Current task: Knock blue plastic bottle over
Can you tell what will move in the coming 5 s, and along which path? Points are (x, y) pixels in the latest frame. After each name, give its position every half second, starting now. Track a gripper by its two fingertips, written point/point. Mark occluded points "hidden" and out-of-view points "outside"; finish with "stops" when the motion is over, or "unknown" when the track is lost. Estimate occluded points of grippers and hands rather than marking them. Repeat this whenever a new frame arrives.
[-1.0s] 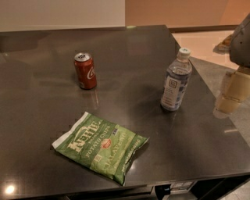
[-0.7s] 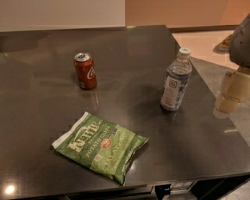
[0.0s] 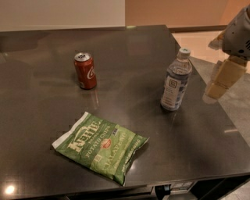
clear blue plastic bottle: (176, 81) (176, 81) (176, 81) (176, 81) (176, 80) (175, 78) (171, 76) (167, 73) (163, 73) (160, 75) (157, 77)
robot gripper: (209, 100)/(211, 45) (198, 95)/(203, 45) (188, 91)/(195, 45) (182, 93)/(190, 49) (179, 89)/(185, 59) (175, 84)/(179, 65) (171, 81)/(173, 62) (167, 78)/(167, 60) (162, 76)/(161, 59) (159, 78)/(156, 61) (156, 81)/(154, 63)

